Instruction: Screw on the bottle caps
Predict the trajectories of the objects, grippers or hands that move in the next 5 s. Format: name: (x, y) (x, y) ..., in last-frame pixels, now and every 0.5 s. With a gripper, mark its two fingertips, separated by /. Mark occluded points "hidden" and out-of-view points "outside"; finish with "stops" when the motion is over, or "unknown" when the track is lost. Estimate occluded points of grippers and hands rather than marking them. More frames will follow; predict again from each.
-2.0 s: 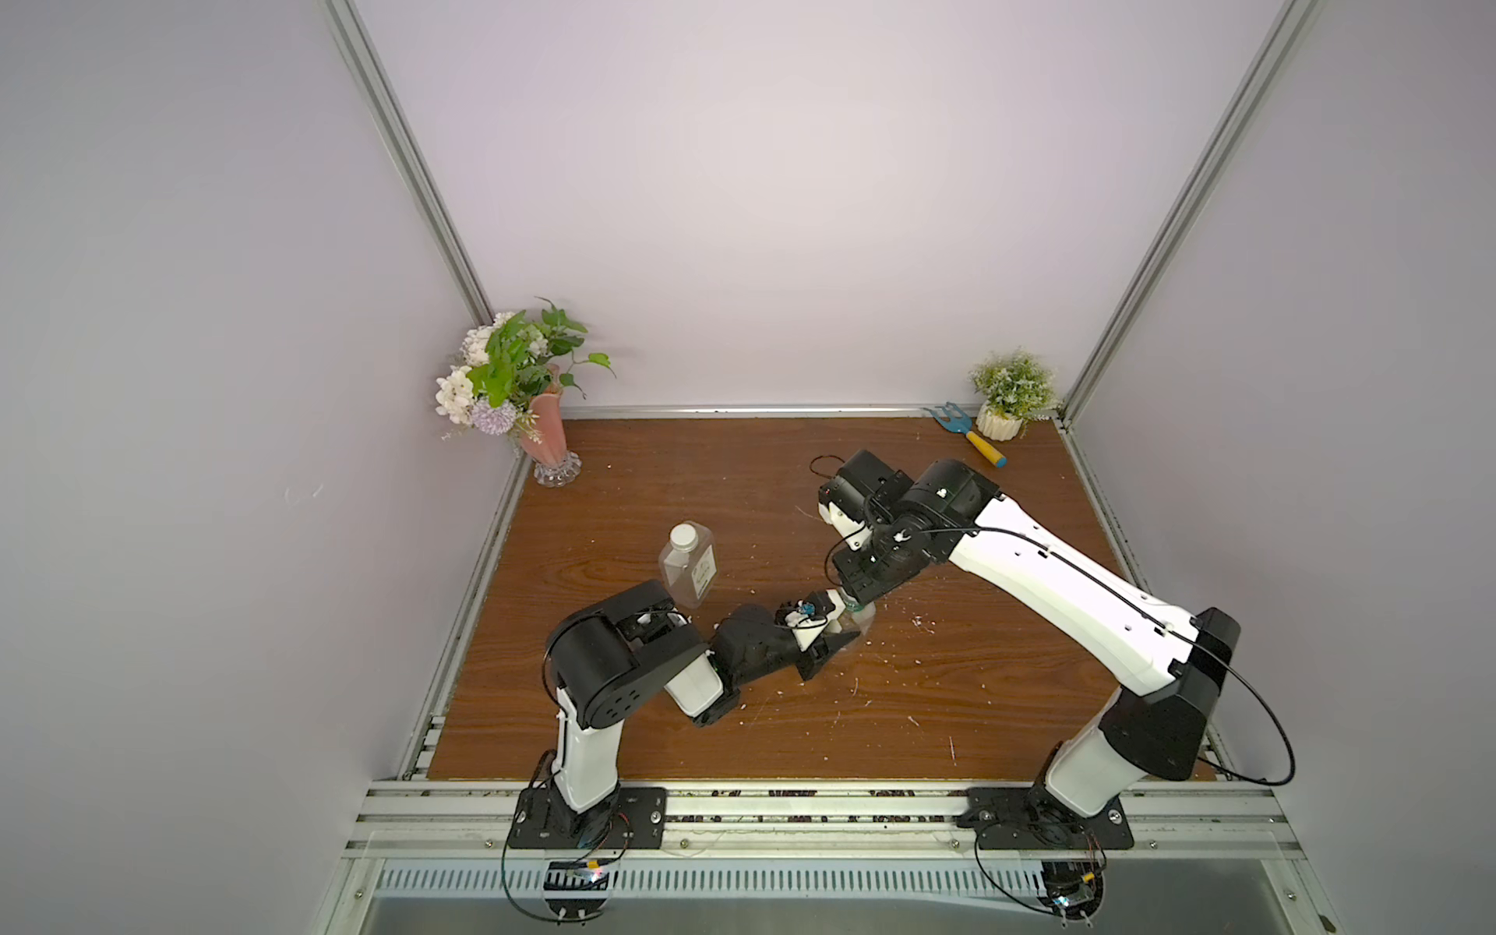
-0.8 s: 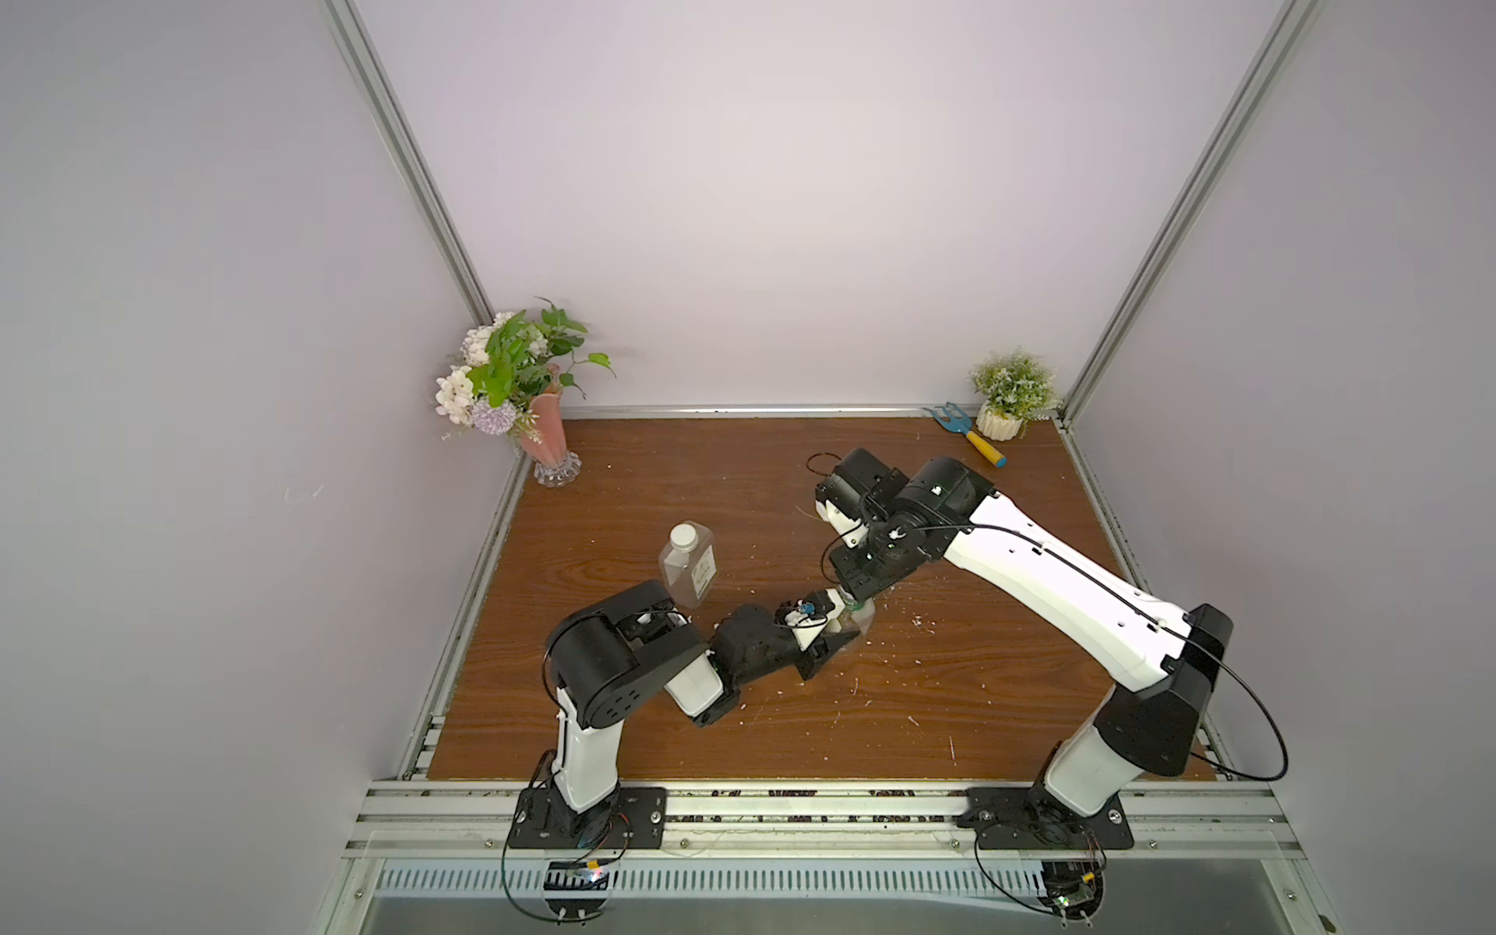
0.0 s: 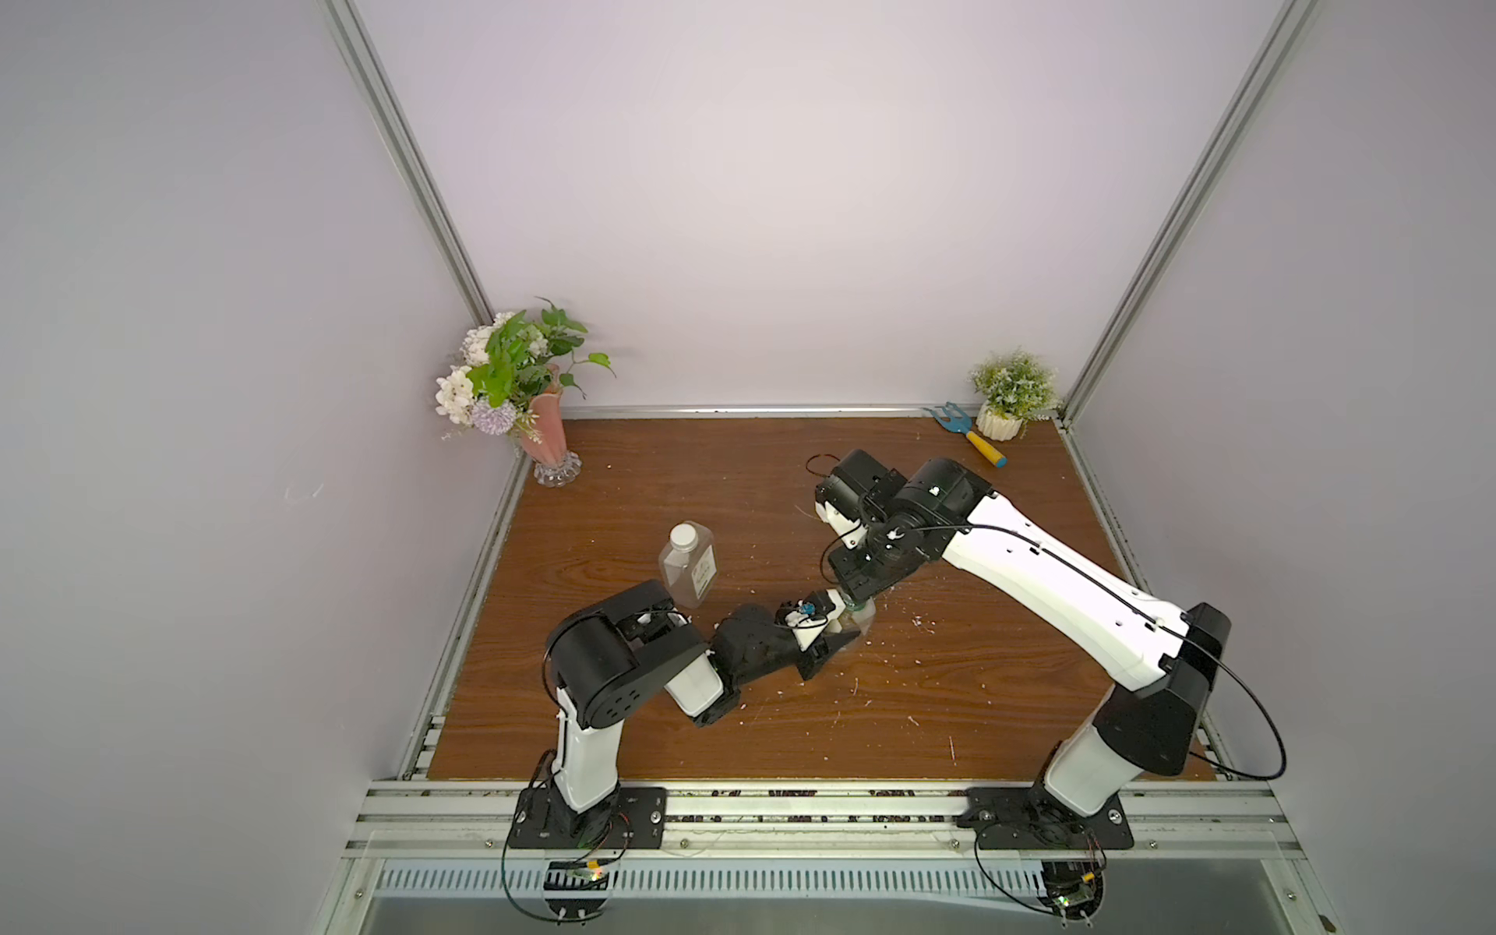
robot's right gripper: (844, 585)/(869, 570) (845, 584)/(870, 569) (846, 580)/(868, 567) (850, 579)/(871, 567) (850, 582)/(872, 570) (852, 582)/(875, 570) (850, 580)/(873, 568) (851, 587)/(879, 573) (851, 588)/(882, 573) (847, 594)/(893, 571) (860, 588)/(908, 555)

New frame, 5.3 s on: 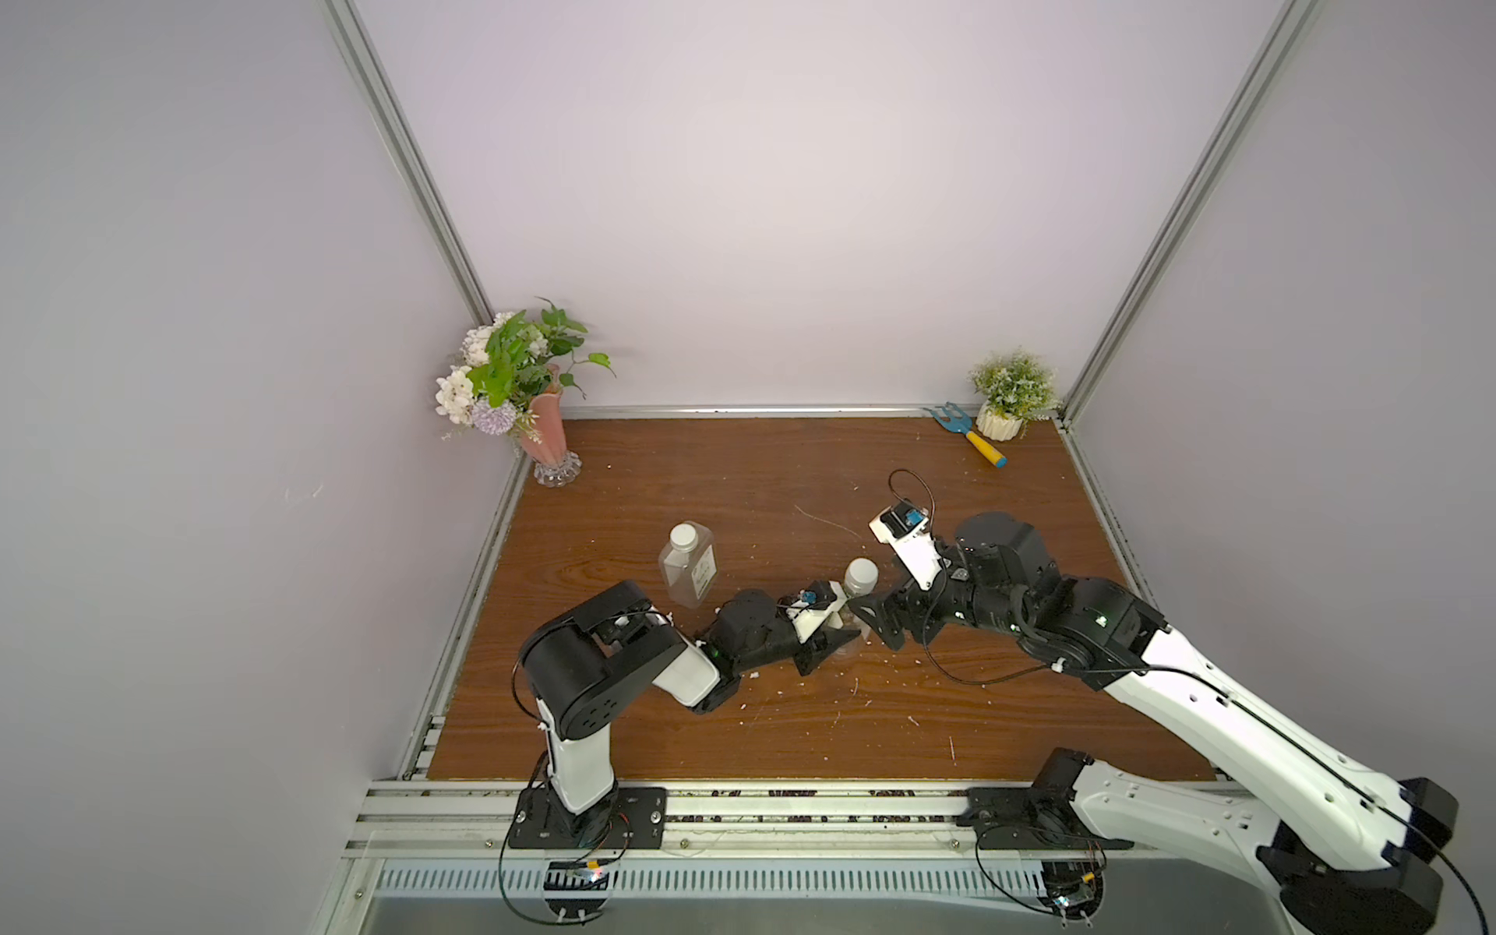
robot's right gripper: (852, 600)/(893, 560) (850, 577)/(880, 536) (845, 575)/(866, 538) (840, 580)/(859, 546) stops

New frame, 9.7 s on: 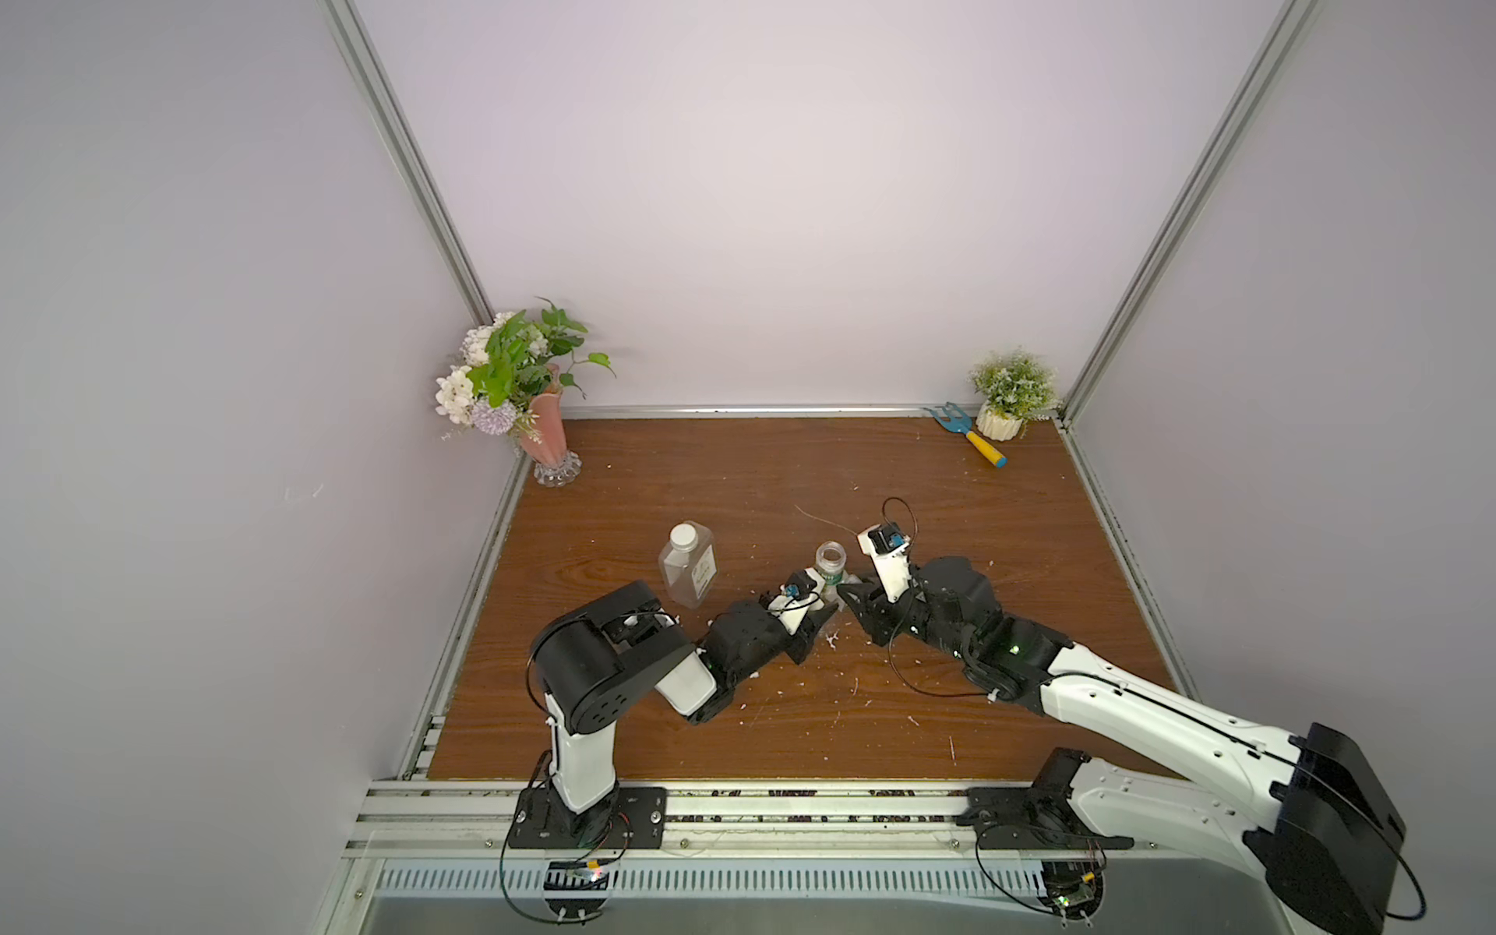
clear bottle with green label: (823, 587) (797, 582) (783, 582) (778, 577) (775, 577) (777, 580) (786, 588) (829, 613) (865, 647) stops
white bottle cap: hidden hidden hidden hidden hidden hidden hidden (877, 552) (888, 582) (892, 613) (894, 618)
robot's left gripper: (820, 590)/(833, 603) (791, 588)/(806, 599) (778, 590)/(793, 601) (774, 584)/(789, 594) (772, 586)/(788, 596) (769, 585)/(785, 596) (776, 590)/(791, 601) (826, 617)/(836, 634) (859, 648)/(867, 667) stops
robot's right gripper: (840, 586)/(856, 576) (849, 620)/(865, 610) (844, 652)/(860, 644) (828, 654)/(851, 641) (831, 657)/(853, 644) (832, 659)/(852, 647) (848, 635)/(867, 625) (866, 555)/(886, 543) (884, 592)/(902, 577) (888, 628)/(906, 611) (892, 633)/(909, 615)

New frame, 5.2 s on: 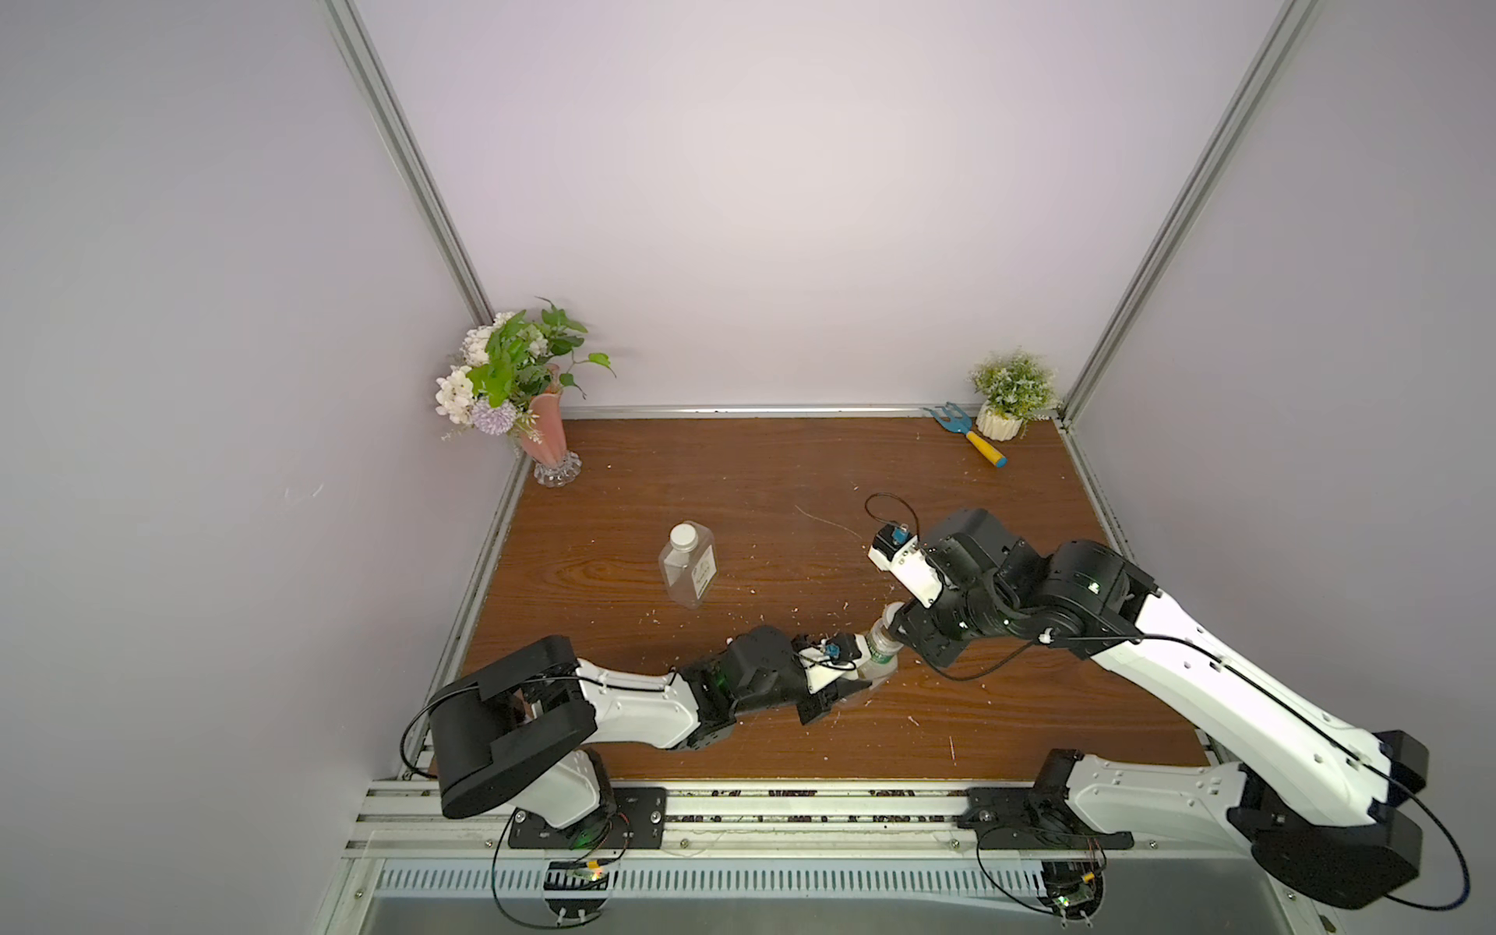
clear bottle with green label: (870, 654) (864, 660) (857, 662) (856, 656) (853, 650) (848, 648) (839, 643) (831, 639) stops
white bottle cap: (895, 617) (885, 624) (878, 628) (871, 621) (863, 612) (858, 612) (852, 608) hidden hidden hidden hidden
robot's left gripper: (861, 660)/(868, 681) (855, 662)/(863, 683) (851, 658)/(859, 678) (849, 654)/(858, 672) (845, 651)/(855, 668) (839, 646)/(848, 663) (834, 639)/(845, 655) (831, 634)/(842, 650) stops
robot's right gripper: (892, 628)/(910, 611) (878, 637)/(894, 620) (877, 638)/(894, 621) (867, 634)/(883, 617) (859, 631)/(875, 613) (855, 633)/(871, 615) (846, 623)/(864, 607) (844, 620)/(866, 609) (836, 611)/(859, 604) (833, 606)/(861, 598) (839, 601)/(867, 592)

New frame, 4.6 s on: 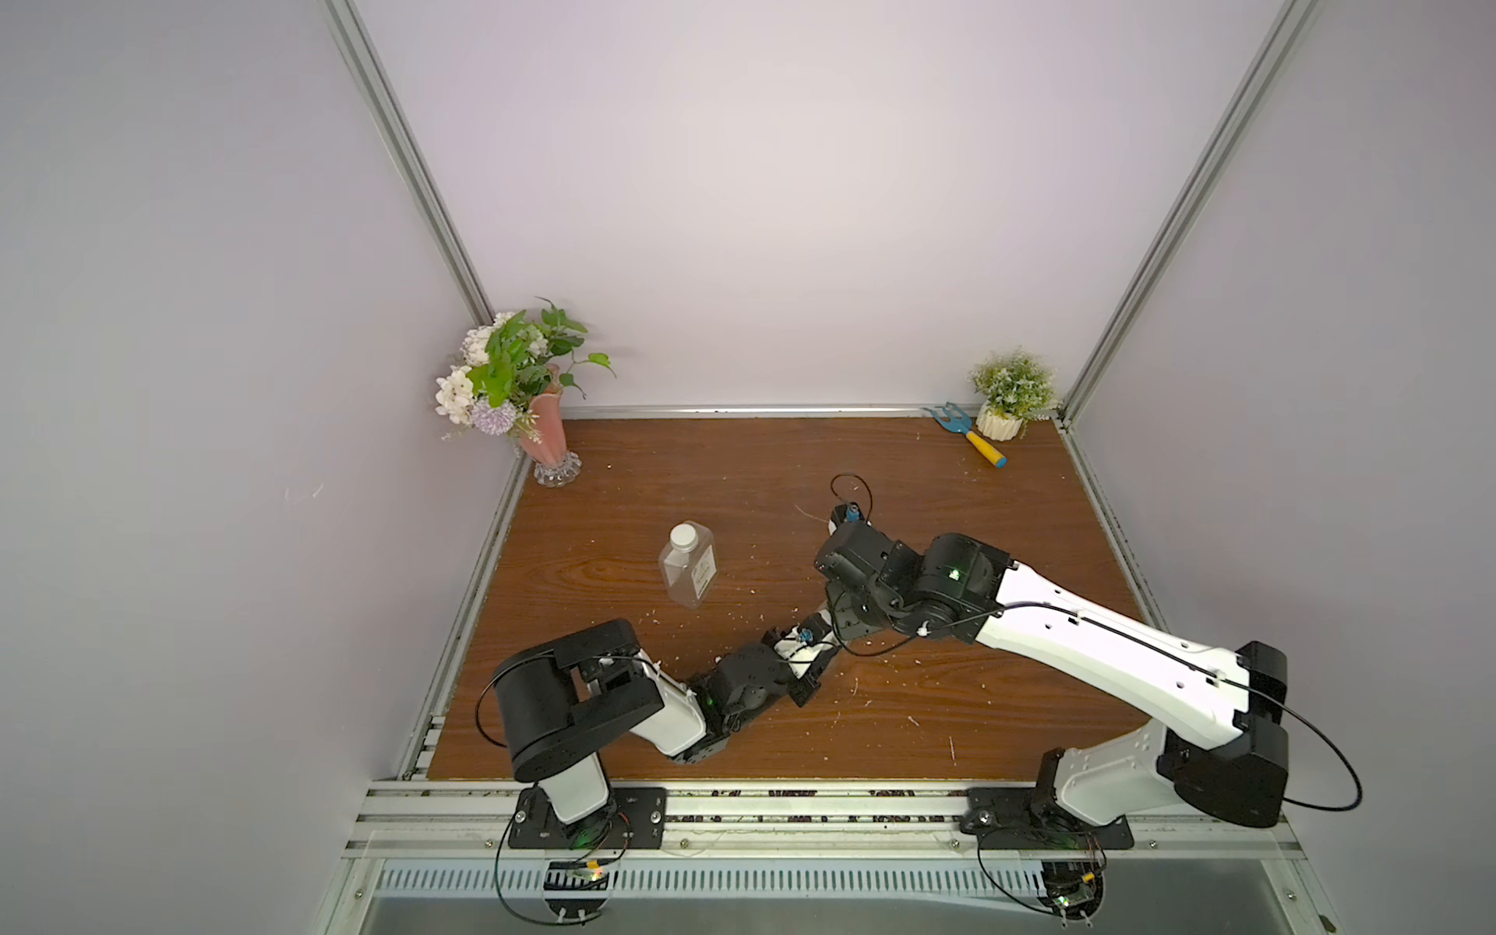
clear bottle with green label: (825, 633) (825, 633) (827, 633) (827, 633) (826, 631) (825, 629) (827, 628) (831, 627) (838, 629) (853, 643) (860, 647)
robot's left gripper: (828, 627)/(840, 642) (829, 627)/(841, 642) (830, 627)/(842, 642) (830, 627)/(842, 642) (827, 625)/(840, 639) (828, 624)/(841, 637) (828, 624)/(841, 637) (830, 623)/(843, 636) (839, 630)/(851, 644) (852, 644)/(861, 660) (858, 648)/(867, 664)
robot's right gripper: (834, 605)/(861, 597) (839, 601)/(867, 592) (839, 597)/(866, 587) (839, 599)/(864, 588) (836, 593)/(860, 586) (830, 594)/(856, 587) (834, 606)/(866, 598) (836, 603)/(871, 594) (848, 595)/(892, 572) (839, 617)/(876, 576) (843, 607)/(872, 570)

